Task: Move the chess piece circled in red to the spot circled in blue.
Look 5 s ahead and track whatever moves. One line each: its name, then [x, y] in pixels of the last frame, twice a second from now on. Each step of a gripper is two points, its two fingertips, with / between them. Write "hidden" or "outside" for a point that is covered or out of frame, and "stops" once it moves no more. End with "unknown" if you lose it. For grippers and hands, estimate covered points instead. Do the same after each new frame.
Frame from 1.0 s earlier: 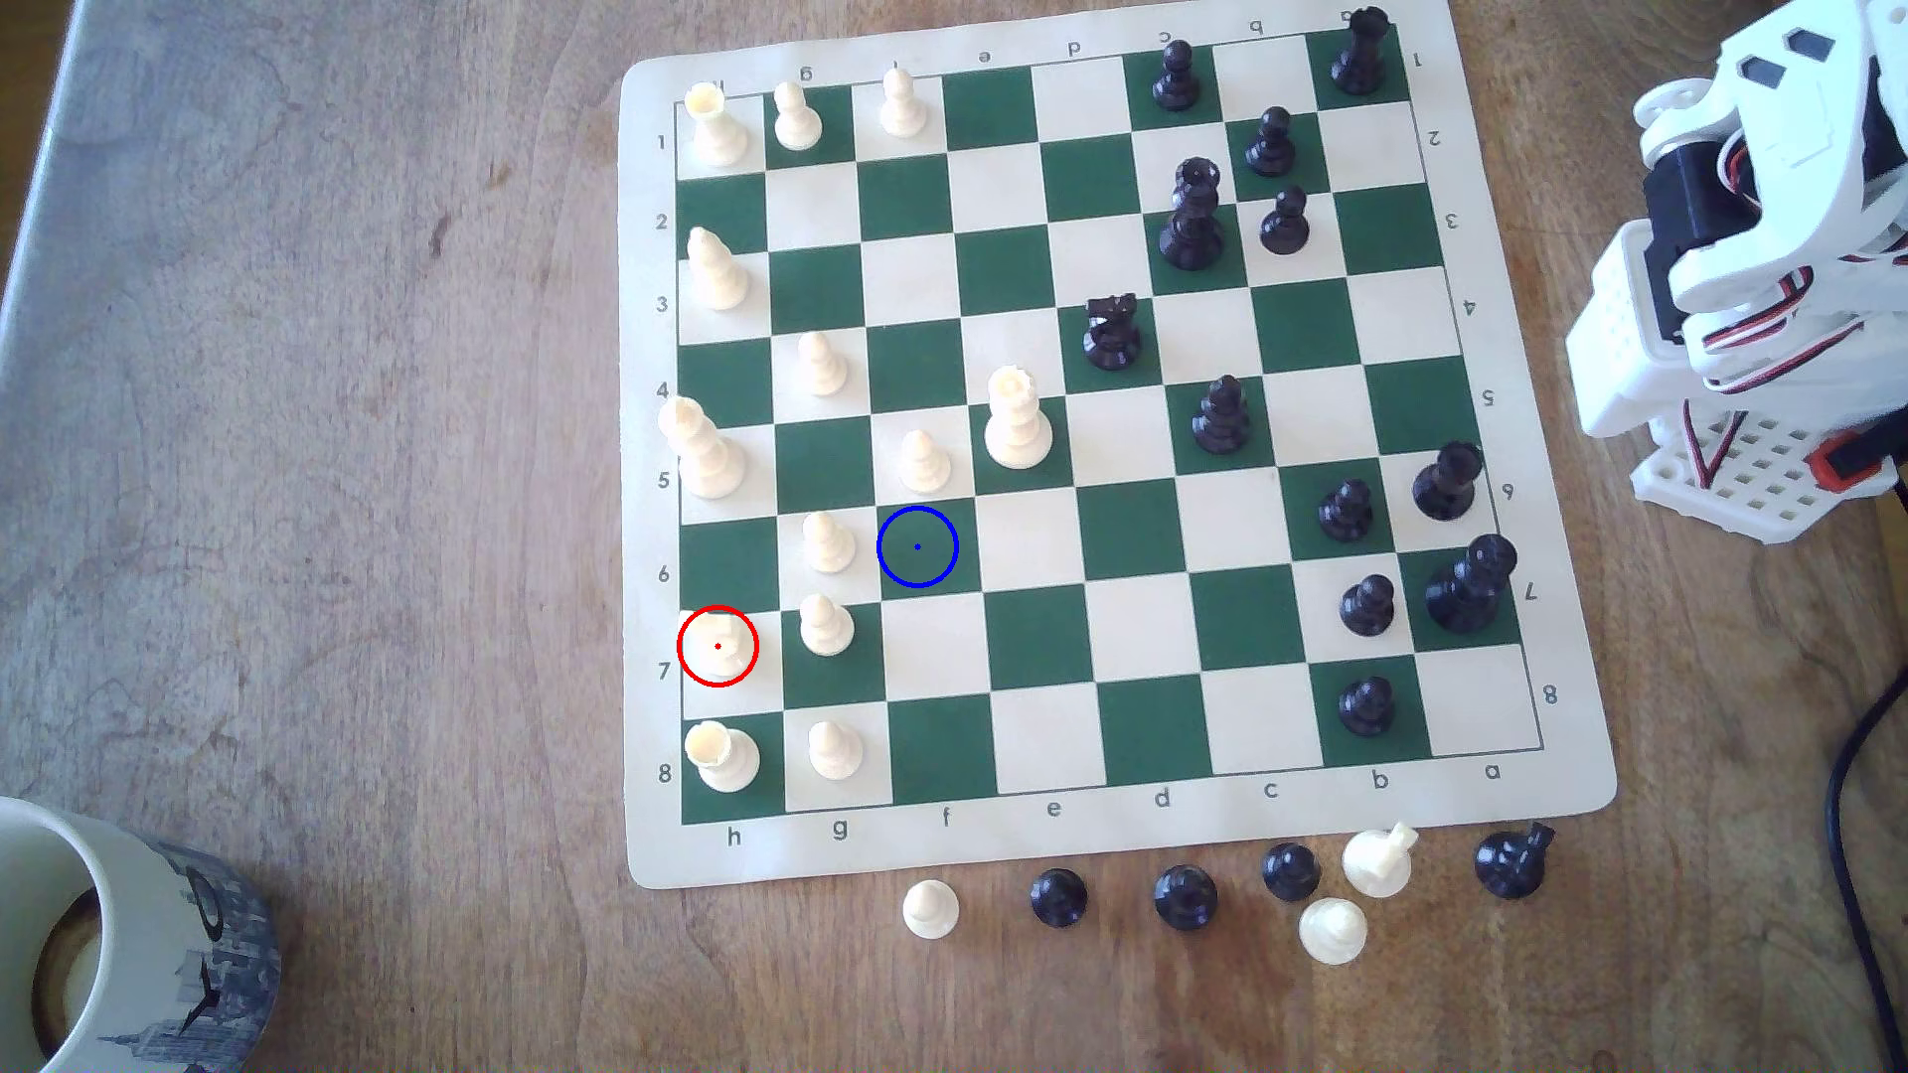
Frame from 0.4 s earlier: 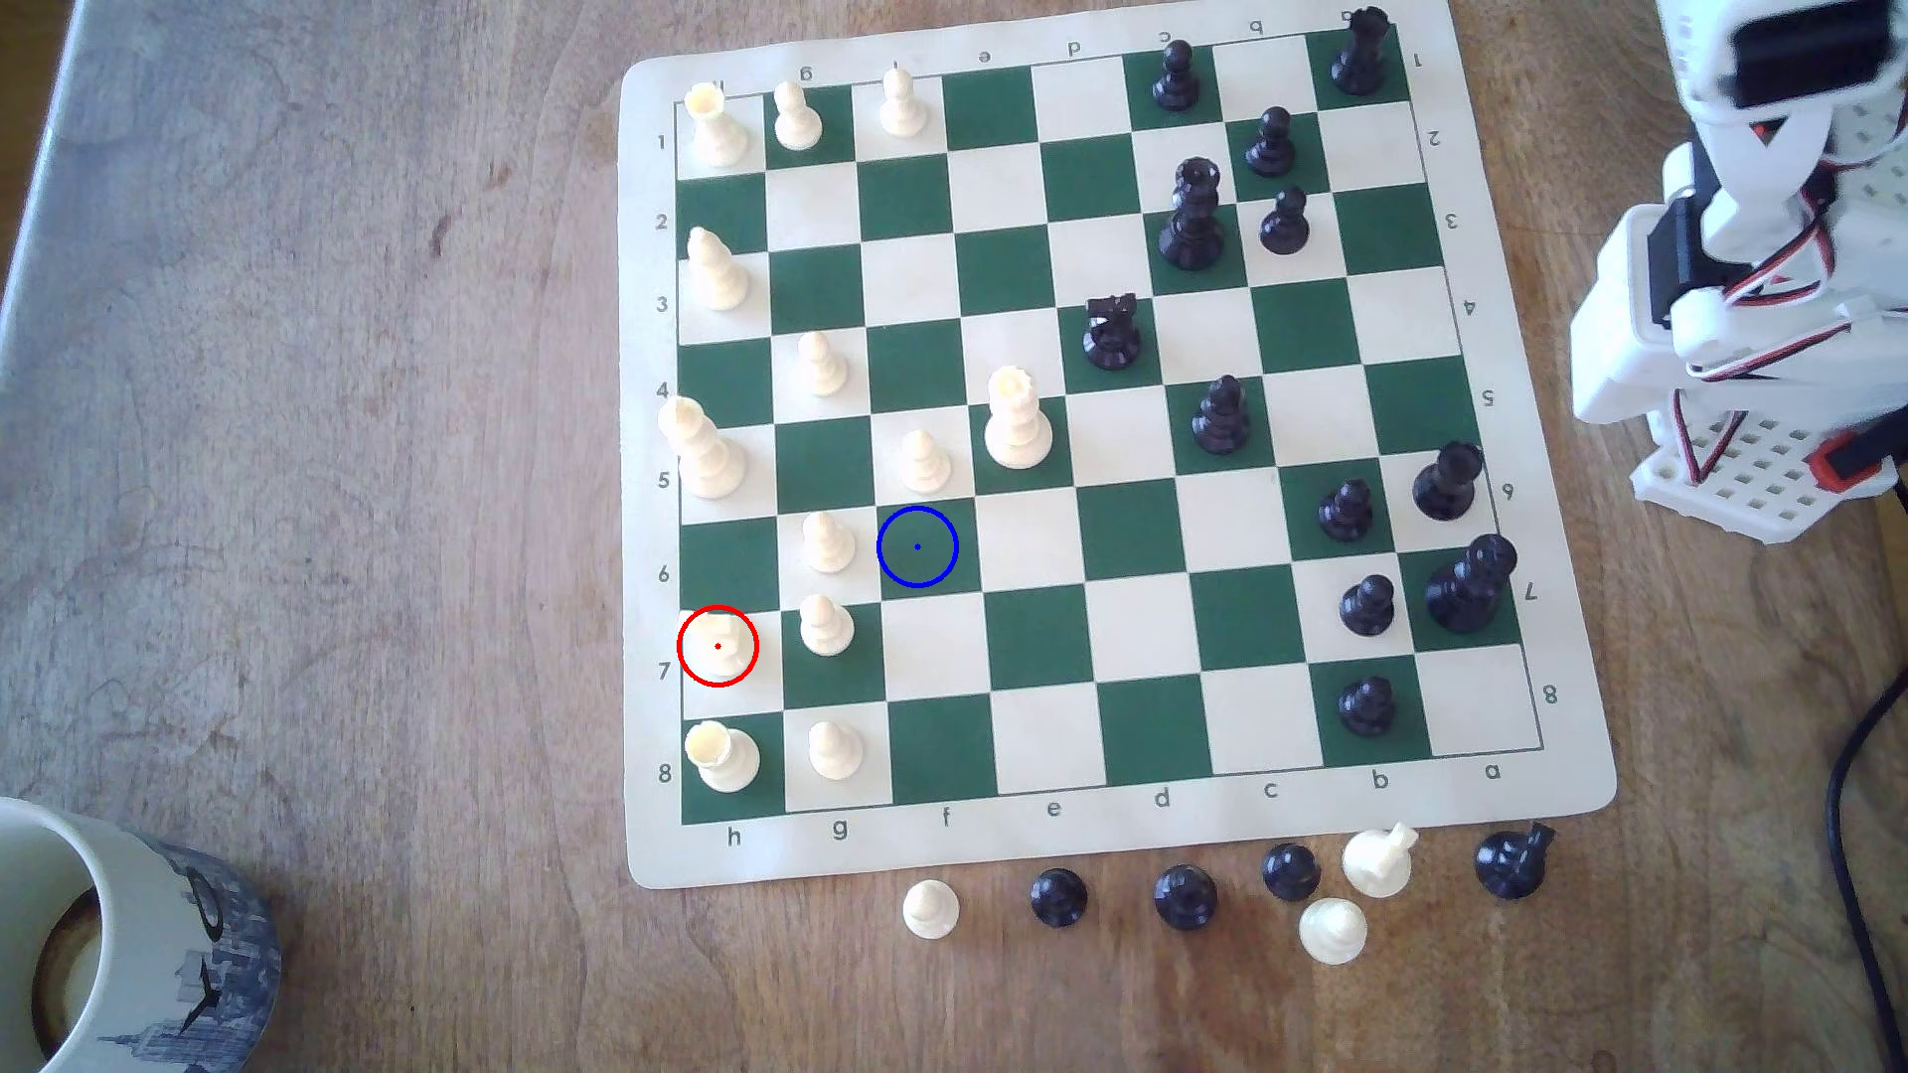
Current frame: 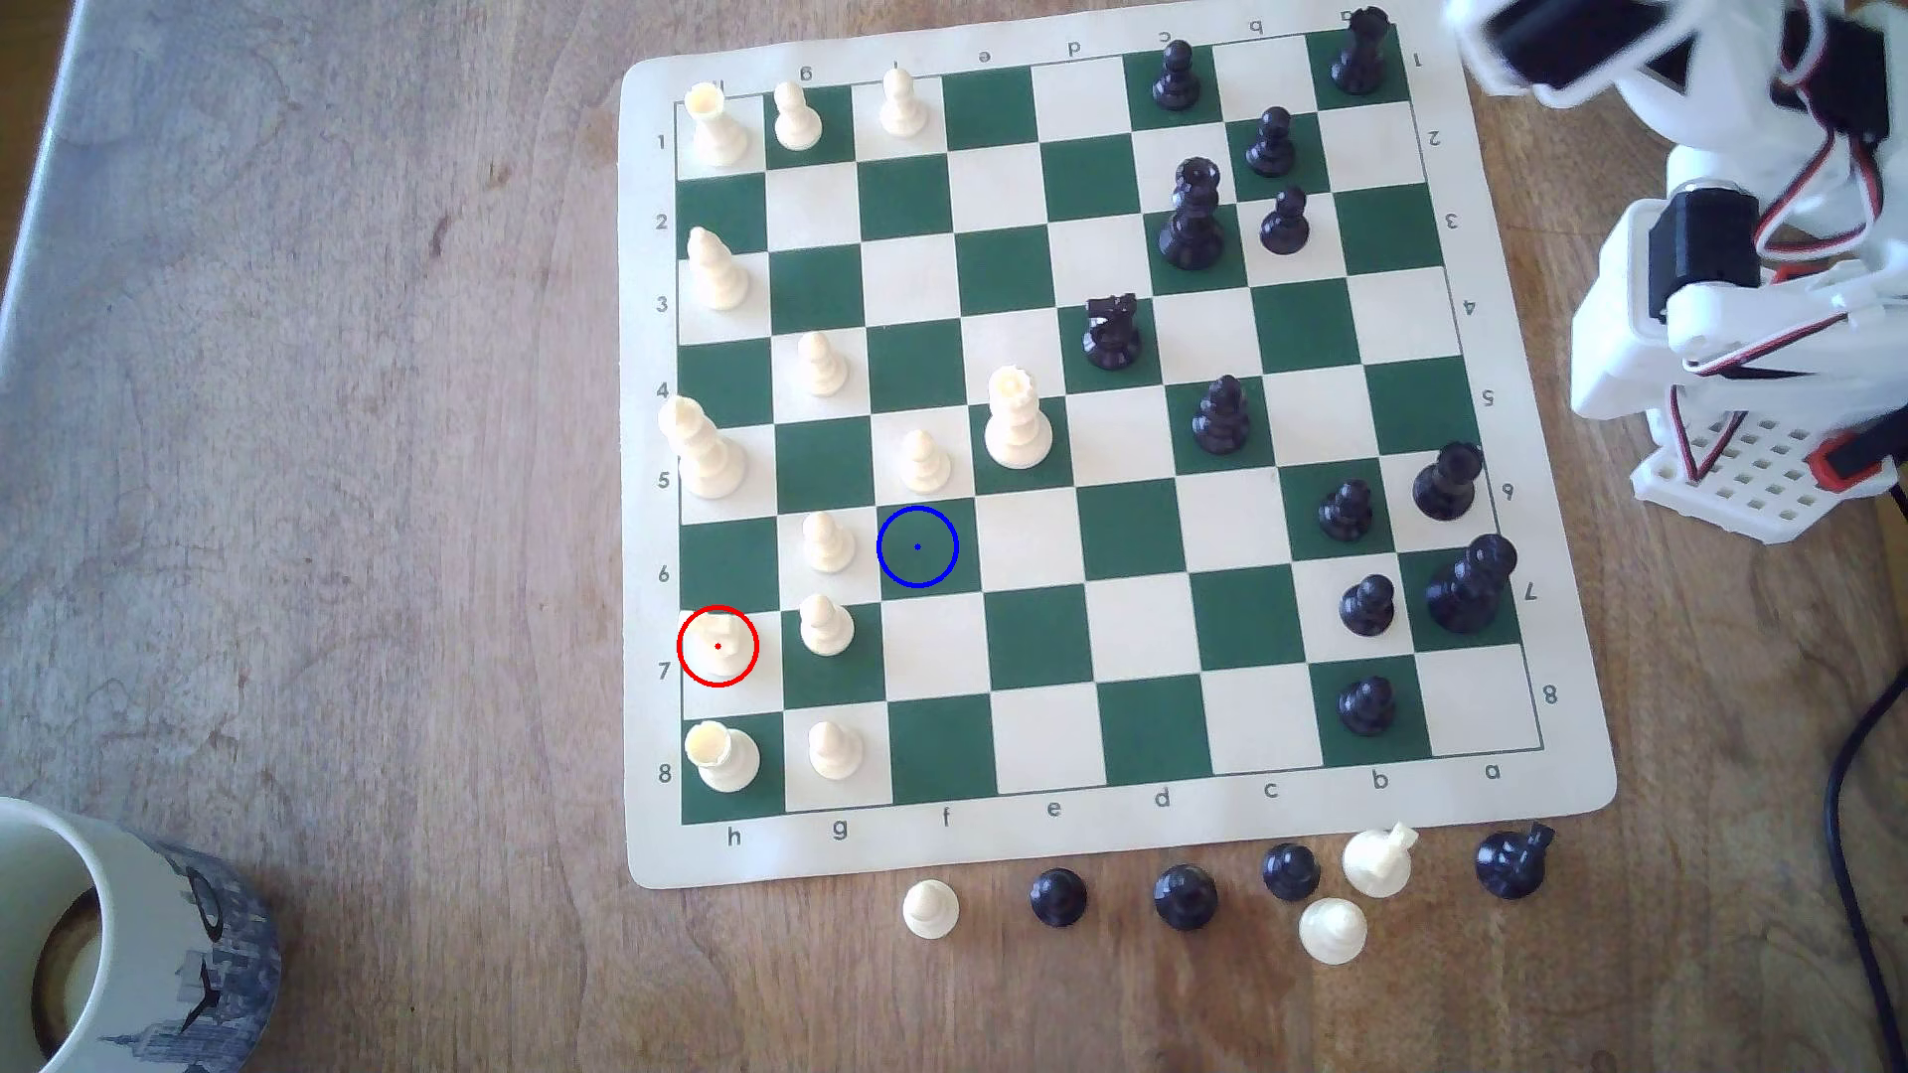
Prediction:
white chess piece: [724, 641] [724, 641] [724, 641] [724, 641] [724, 641] [724, 641] [724, 641] [724, 641] [724, 641] [740, 626] [831, 551]
gripper: outside [926, 167]/[926, 166] [853, 440]/[851, 416] [787, 565]/[786, 531] [717, 598]/[717, 562] [692, 624]/[691, 586] [679, 649]/[678, 611] [676, 651]/[674, 617] [687, 655]/[685, 628] [690, 661]/[690, 653] [741, 551]/[740, 543]

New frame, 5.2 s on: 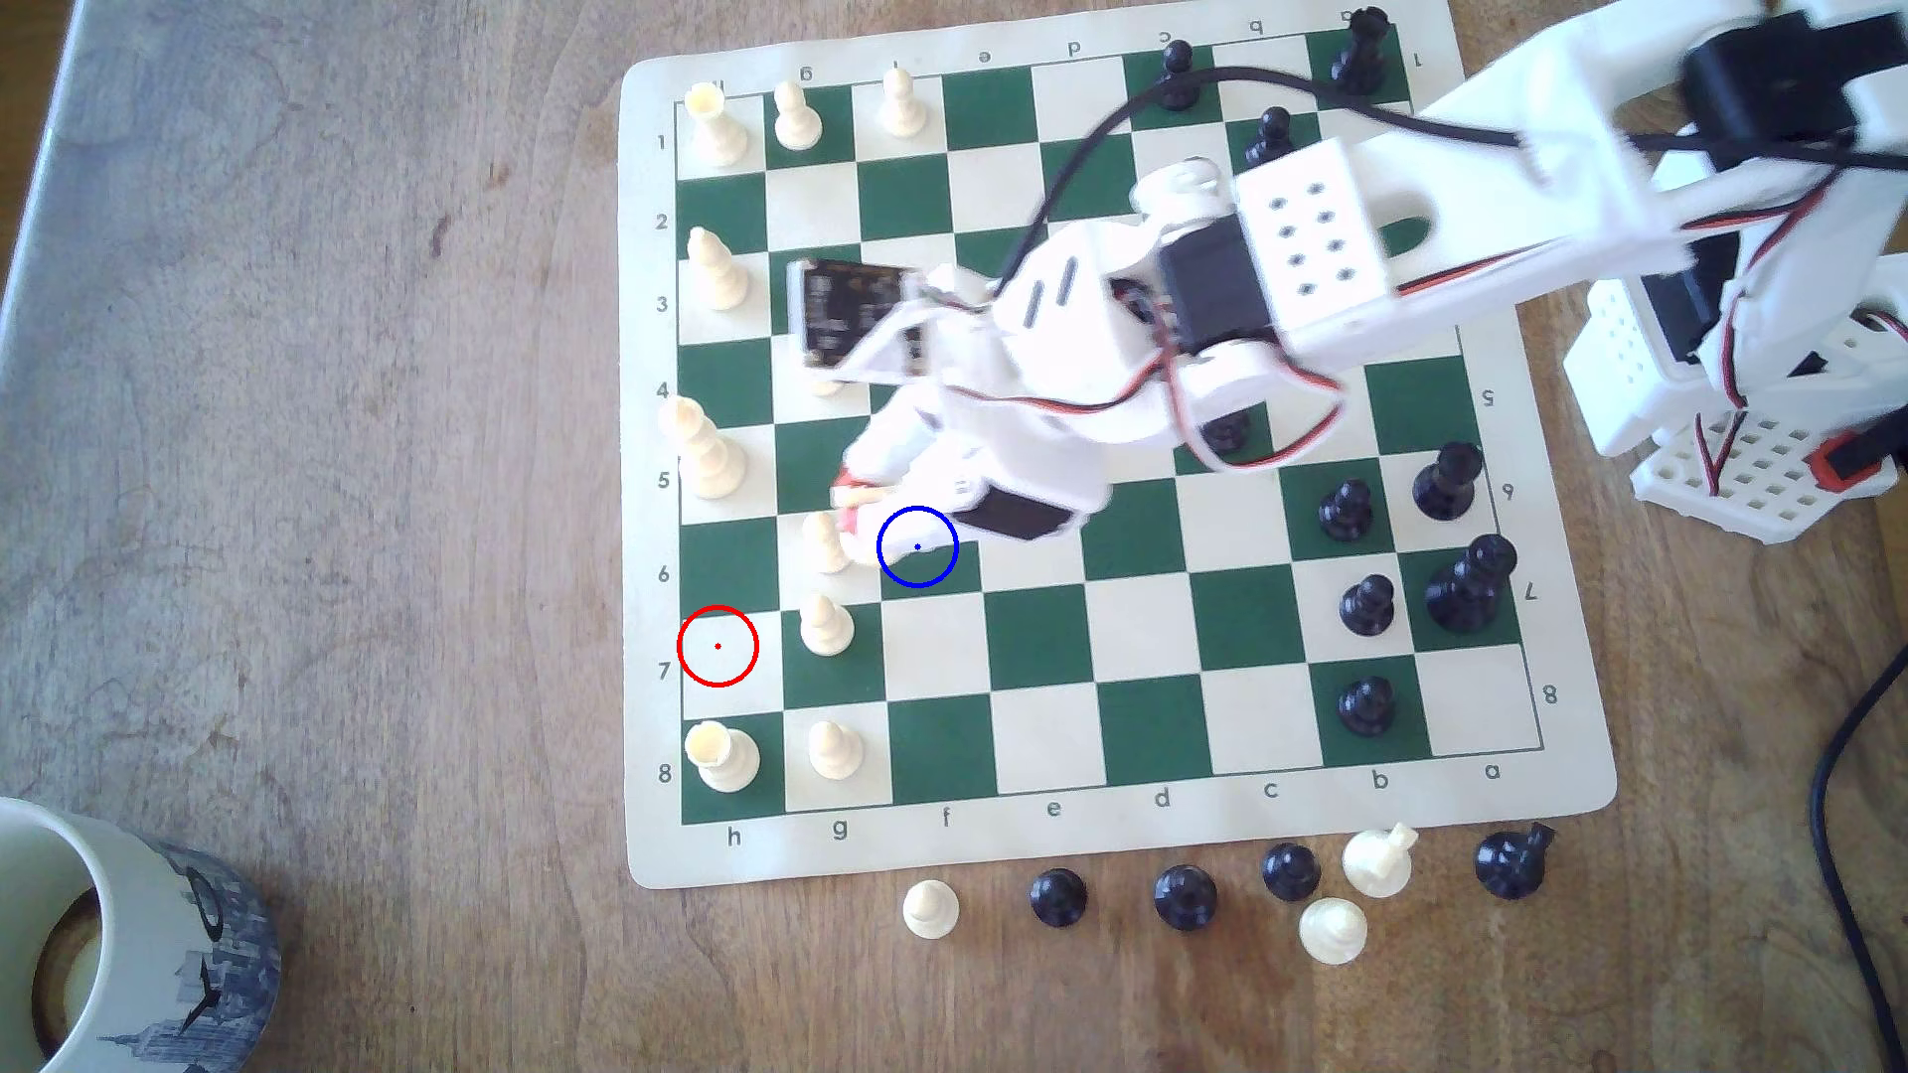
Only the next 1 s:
white chess piece: [868, 522] [927, 540] [927, 545]
gripper: [831, 550]/[830, 542] [895, 559]/[893, 551] [892, 562]/[890, 554]

